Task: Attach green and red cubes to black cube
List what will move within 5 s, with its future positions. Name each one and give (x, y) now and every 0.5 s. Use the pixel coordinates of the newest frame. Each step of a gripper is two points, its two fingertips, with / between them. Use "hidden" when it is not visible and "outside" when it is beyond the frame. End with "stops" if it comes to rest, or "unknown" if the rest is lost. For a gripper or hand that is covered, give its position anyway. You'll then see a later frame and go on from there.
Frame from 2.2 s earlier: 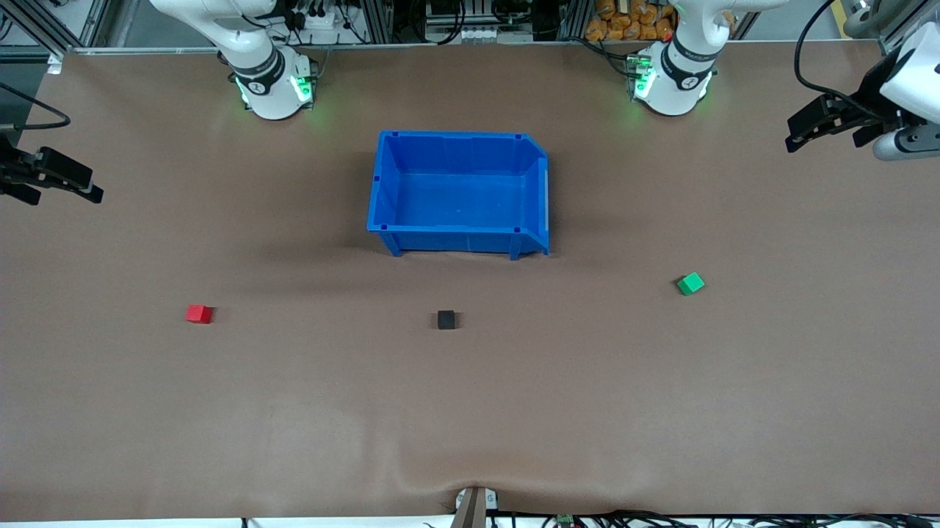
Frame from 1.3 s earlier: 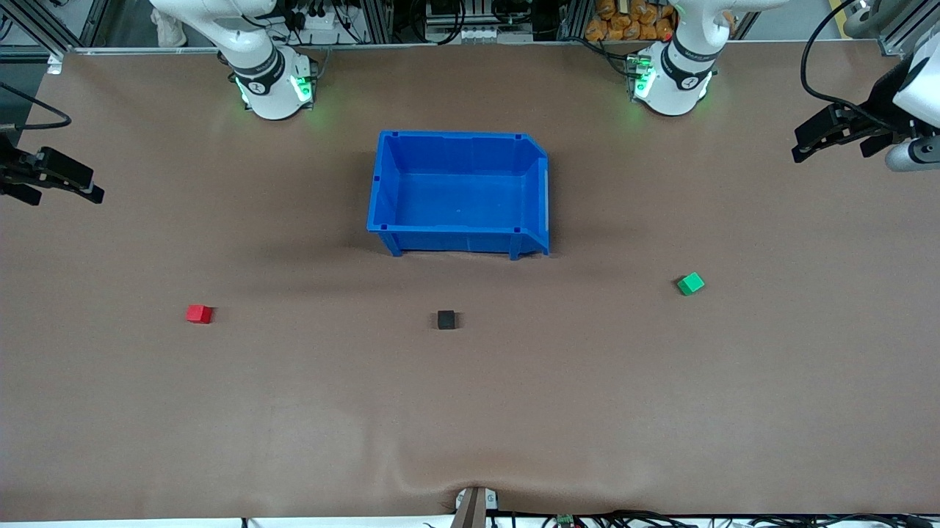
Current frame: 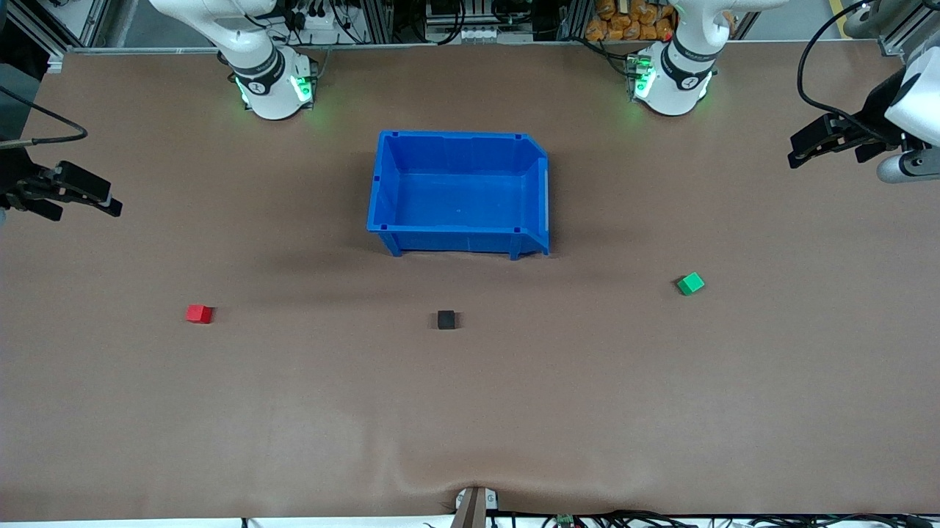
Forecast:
red cube: (200, 314) (200, 314) (200, 314) (200, 314) (200, 314) (200, 314) (200, 314) (187, 326) (180, 342) (221, 343) (293, 332)
robot's left gripper: (797, 167)/(860, 161) (791, 172)/(853, 165) (783, 181)/(844, 175) (768, 215)/(826, 209) (747, 244)/(800, 237) (735, 263)/(784, 256) (726, 273)/(771, 261) (725, 285)/(765, 272) (709, 292)/(744, 275) (696, 294)/(728, 277) (691, 297)/(721, 278)
robot's right gripper: (63, 215)/(118, 211) (73, 239)/(127, 236) (90, 273)/(143, 271) (123, 292)/(171, 291) (160, 312)/(202, 309) (176, 321)/(214, 320) (188, 312)/(215, 311) (186, 320)/(203, 316) (159, 347)/(174, 334) (207, 356)/(215, 338) (292, 344)/(293, 325)

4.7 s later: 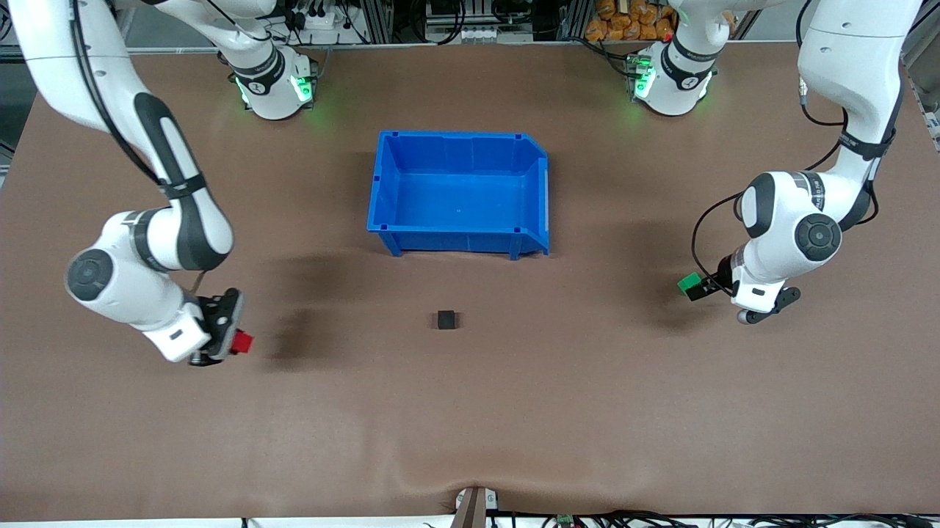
red cube: (241, 342) (316, 329) hidden hidden hidden hidden hidden hidden hidden hidden (427, 320)
green cube: (690, 283) (690, 283) (689, 284) (687, 285) (687, 285) (687, 287) (687, 290) (685, 291) (677, 300) (662, 312) (648, 314)
robot's left gripper: (694, 295)/(726, 277) (689, 298)/(719, 279) (681, 298)/(708, 280) (683, 297)/(705, 282) (685, 298)/(703, 285) (687, 296)/(699, 288) (689, 301)/(701, 292) (689, 302)/(701, 292) (681, 309)/(691, 298) (662, 323)/(671, 310) (654, 326)/(663, 313)
robot's right gripper: (231, 353)/(236, 335) (309, 341)/(310, 323) (330, 338)/(330, 320) (360, 344)/(360, 327) (383, 349)/(384, 332) (396, 333)/(397, 316) (410, 327)/(411, 311) (414, 334)/(415, 317) (421, 331)/(422, 314) (420, 337)/(422, 305) (350, 344)/(360, 301)

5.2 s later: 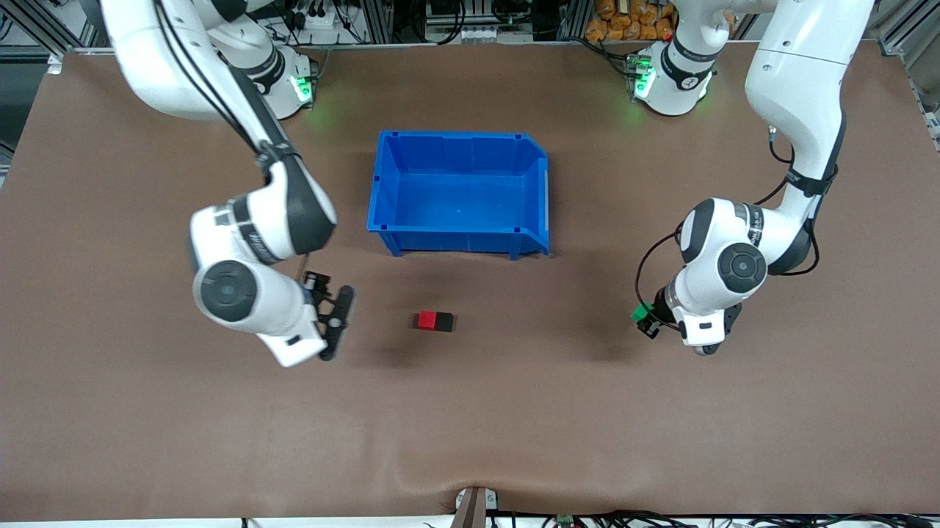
green cube: (642, 314) (629, 316) (624, 317) (619, 315) (617, 314) (606, 314) (575, 314) (533, 316) (495, 317) (469, 317) (463, 322)
robot's left gripper: (646, 325)/(655, 311) (629, 326)/(637, 313) (628, 328)/(636, 314) (620, 323)/(628, 310) (620, 324)/(628, 310) (612, 322)/(619, 308) (584, 325)/(588, 309) (540, 324)/(543, 308) (494, 324)/(496, 308) (474, 322)/(476, 307) (471, 328)/(472, 312)
robot's right gripper: (311, 340)/(326, 296) (213, 333)/(240, 289) (101, 315)/(143, 272) (69, 267)/(122, 236) (64, 222)/(125, 203) (34, 212)/(98, 195) (27, 200)/(89, 194) (12, 175)/(69, 178) (26, 171)/(85, 173) (42, 173)/(101, 173) (43, 180)/(103, 179)

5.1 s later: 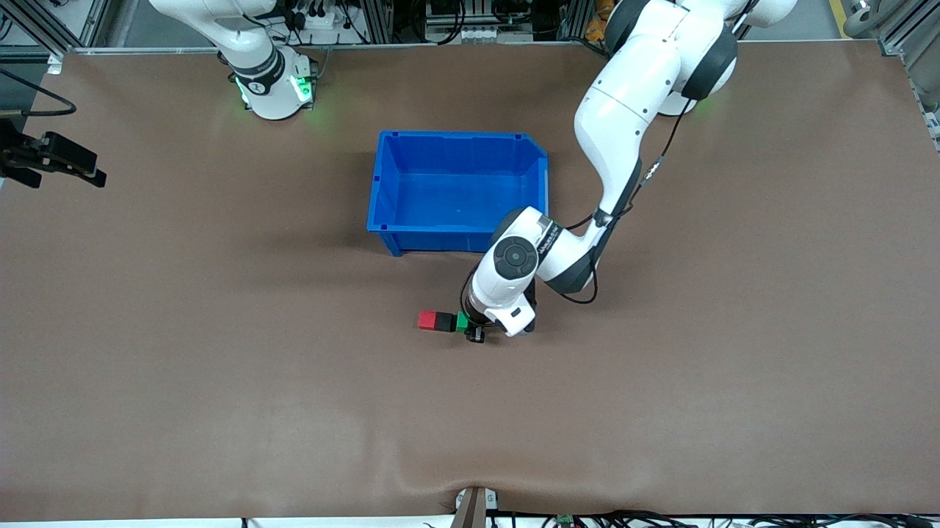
robot's left gripper: (470, 329)/(471, 313) (467, 332)/(467, 317) (470, 331)/(471, 307) (481, 333)/(488, 293) (570, 322)/(596, 281) (694, 277)/(734, 242) (739, 244)/(789, 221) (762, 184)/(817, 170) (766, 158)/(825, 148) (767, 153)/(829, 144) (783, 150)/(847, 141)

